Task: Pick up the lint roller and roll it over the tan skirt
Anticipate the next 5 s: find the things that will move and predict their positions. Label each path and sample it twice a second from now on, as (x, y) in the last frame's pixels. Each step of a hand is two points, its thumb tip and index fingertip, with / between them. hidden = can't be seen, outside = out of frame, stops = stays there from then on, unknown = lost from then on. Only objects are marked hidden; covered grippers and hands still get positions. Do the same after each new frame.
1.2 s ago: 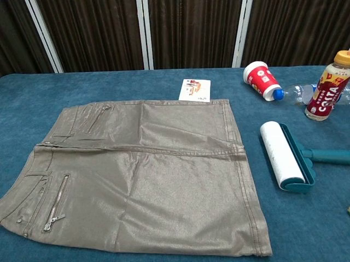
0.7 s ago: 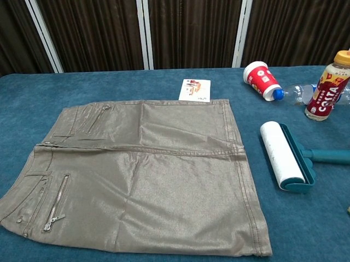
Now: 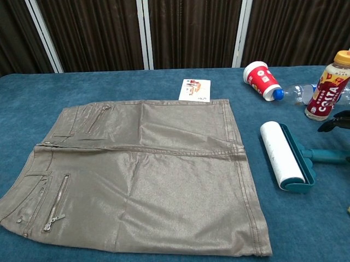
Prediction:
teal and white lint roller: (301, 157) (301, 157) (298, 153) (282, 134) (223, 127) (159, 171) (169, 169) (195, 156) (205, 154) (169, 187) (195, 166)
five-fingered robot hand: (346, 159)/(318, 130) (332, 166)/(304, 140) (324, 156)/(303, 142) (308, 133)/(289, 124) (252, 119)/(233, 112) (188, 151)/(169, 145) (193, 150)/(177, 145) (214, 136)/(199, 132) (221, 133)/(206, 128) (185, 161)/(168, 156) (211, 143)/(195, 138)

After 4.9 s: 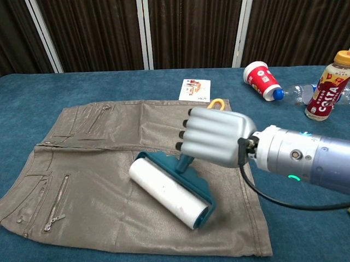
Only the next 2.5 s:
teal and white lint roller: (179, 178) (214, 152) (209, 158) (173, 188) (191, 173) (254, 143)
five-fingered robot hand: (196, 153)/(179, 148) (230, 132)/(215, 127) (226, 137)/(211, 133) (190, 162)/(174, 157) (208, 150)/(192, 145) (274, 126)/(258, 121)

